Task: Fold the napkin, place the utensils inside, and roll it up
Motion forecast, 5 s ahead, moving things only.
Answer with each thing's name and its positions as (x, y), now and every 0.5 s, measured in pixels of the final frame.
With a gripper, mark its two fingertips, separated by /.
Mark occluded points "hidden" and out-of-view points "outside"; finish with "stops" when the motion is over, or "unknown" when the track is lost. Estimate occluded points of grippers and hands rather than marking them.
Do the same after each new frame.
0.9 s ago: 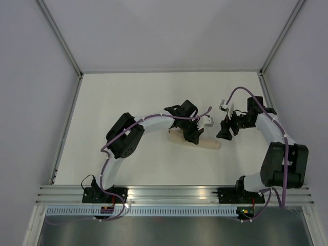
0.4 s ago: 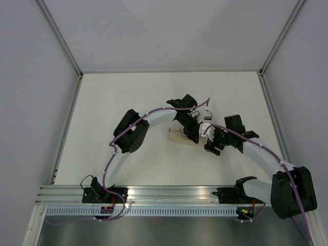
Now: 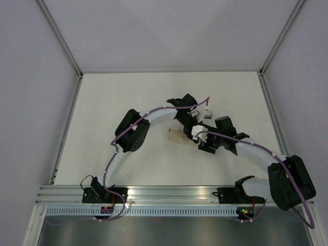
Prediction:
rolled beige napkin: (194, 140) (194, 140) (193, 138) (191, 137) (189, 135) (185, 135) (184, 135) (185, 134) (186, 133) (187, 130) (187, 126)
robot's left gripper: (197, 142)/(198, 143) (195, 139)/(197, 142) (188, 114)/(192, 118) (168, 117)/(174, 119) (169, 130)/(177, 131) (168, 130)/(176, 130) (172, 126)/(180, 126) (175, 124)/(183, 123) (178, 122)/(185, 121) (180, 119)/(187, 119) (181, 115)/(188, 114)
robot's right gripper: (203, 147)/(205, 135) (203, 144)/(204, 140) (203, 143)/(204, 140) (201, 141)/(201, 139) (196, 140)/(198, 139) (190, 142)/(191, 141) (188, 142)/(190, 141) (188, 142)/(191, 141) (191, 139)/(194, 137) (192, 138)/(195, 136) (190, 136)/(194, 133)

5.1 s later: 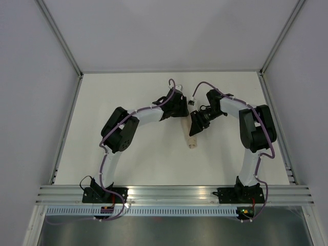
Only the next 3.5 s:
robot's left gripper: (181, 114)/(188, 113) (182, 112)/(189, 112) (181, 111)/(188, 111) (181, 104)/(188, 103) (177, 107)/(184, 107) (157, 109)/(165, 109) (140, 121)/(149, 123) (138, 124)/(146, 127)
robot's right gripper: (190, 135)/(193, 132) (188, 132)/(191, 130) (187, 131)/(191, 129) (189, 127)/(193, 125) (195, 116)/(200, 113) (218, 104)/(228, 98) (227, 109)/(240, 104) (228, 109)/(242, 105)

